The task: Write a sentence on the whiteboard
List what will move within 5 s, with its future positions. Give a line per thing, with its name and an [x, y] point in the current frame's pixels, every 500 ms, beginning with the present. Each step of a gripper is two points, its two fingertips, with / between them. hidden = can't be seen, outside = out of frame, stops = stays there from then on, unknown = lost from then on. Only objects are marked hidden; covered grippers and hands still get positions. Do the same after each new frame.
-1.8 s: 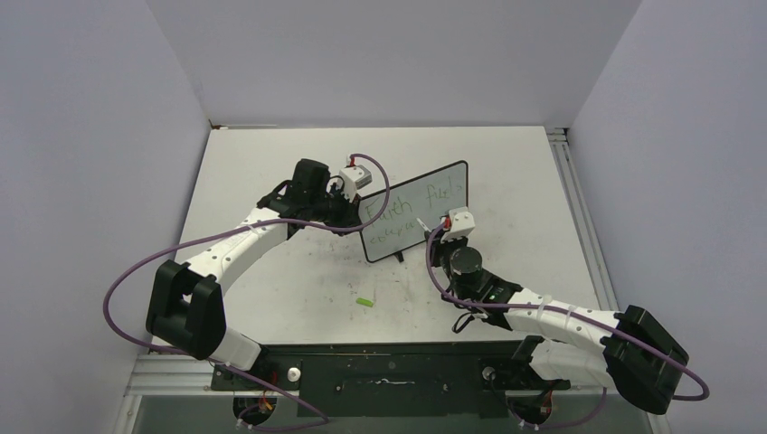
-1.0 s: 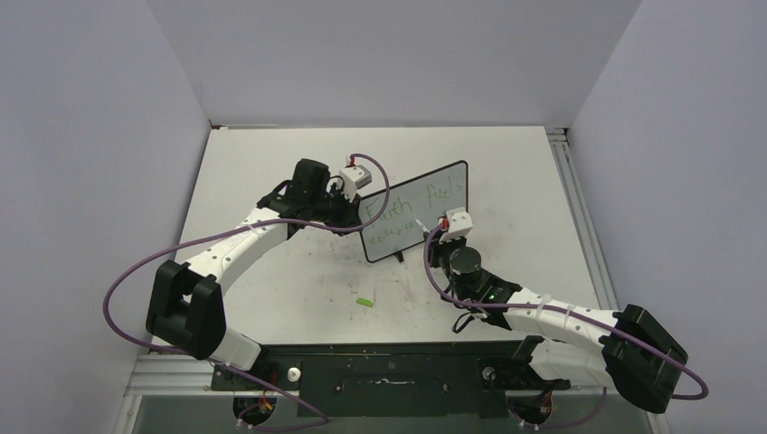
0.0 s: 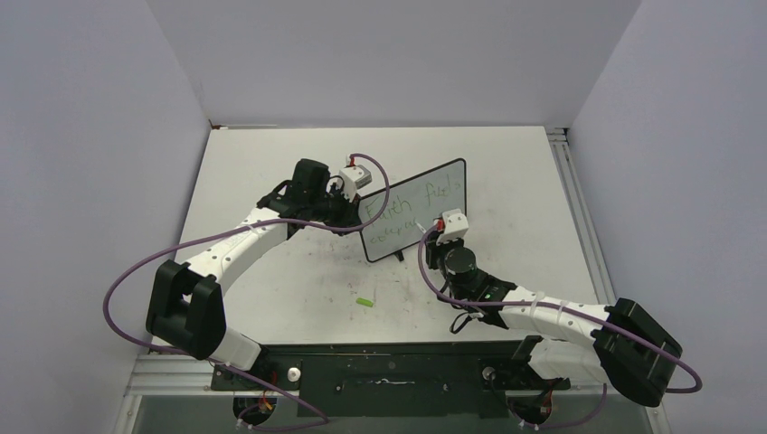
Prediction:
white marker pen: [428, 236] [430, 235] [429, 234] [428, 233] [429, 235] [429, 240] [429, 242] [434, 235] [441, 231] stops

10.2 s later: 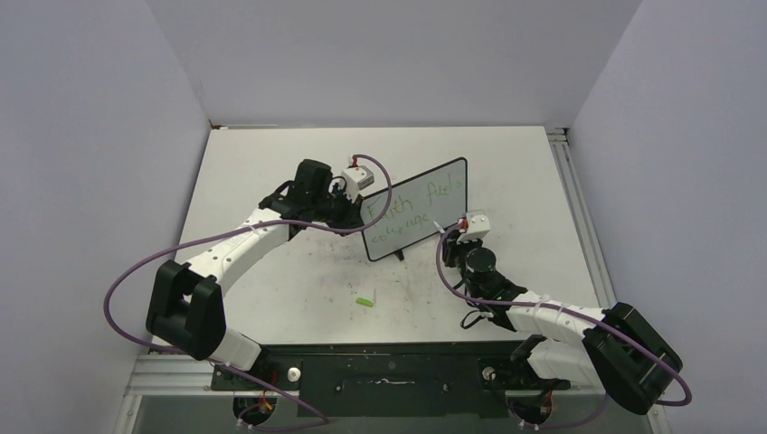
white marker pen: [446, 235] [458, 227] [461, 226] [463, 223] stops
robot's left gripper: [362, 225]/[364, 227] [359, 225]/[362, 228] [350, 220]/[367, 236] [326, 227]/[350, 246] [328, 244]/[352, 257] [346, 290]/[368, 286] [355, 301]/[376, 293] [356, 304]/[378, 296] [360, 298]/[383, 290] [378, 292]/[401, 293] [372, 294]/[388, 300]
robot's right gripper: [444, 234]/[449, 233] [456, 225]/[461, 225] [458, 226]/[463, 226] [463, 225]/[468, 224] stops

